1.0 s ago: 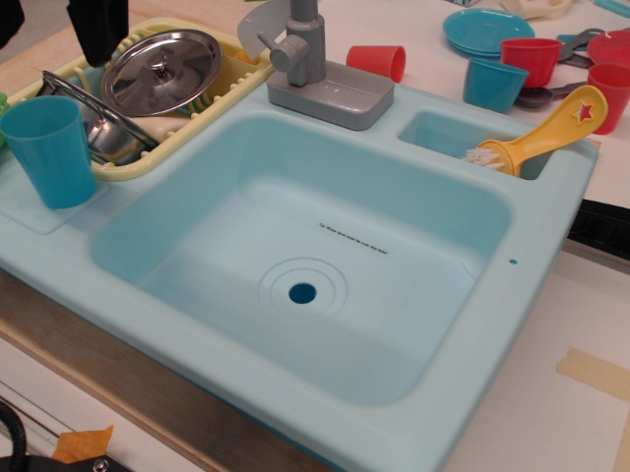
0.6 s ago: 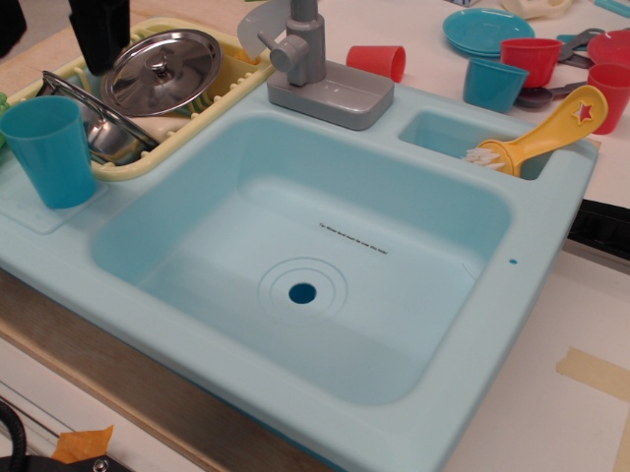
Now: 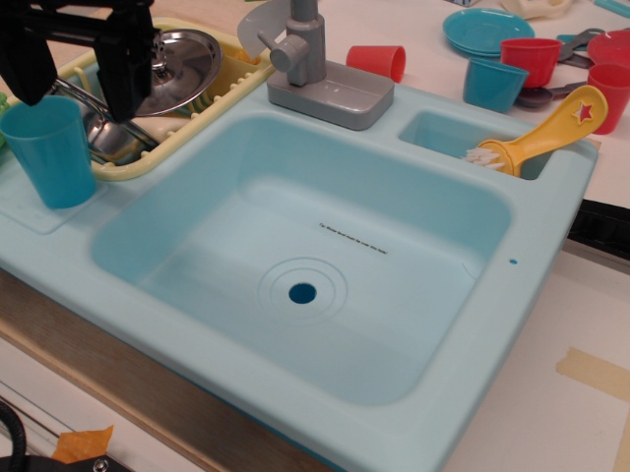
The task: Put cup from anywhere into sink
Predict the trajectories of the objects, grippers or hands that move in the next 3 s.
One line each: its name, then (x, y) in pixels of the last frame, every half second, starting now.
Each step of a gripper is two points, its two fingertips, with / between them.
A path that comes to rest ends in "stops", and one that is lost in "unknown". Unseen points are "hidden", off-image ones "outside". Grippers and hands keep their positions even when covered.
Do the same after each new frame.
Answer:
teal plastic cup: (50, 151) (50, 151) (50, 152) (80, 141) (109, 130) (227, 212) (297, 262)
black robot gripper: (30, 102)/(122, 120) (39, 138)/(120, 153) (61, 169)/(96, 177) (92, 158)/(124, 165) (122, 147)/(151, 152) (171, 173)/(215, 181) (201, 189)/(254, 199)

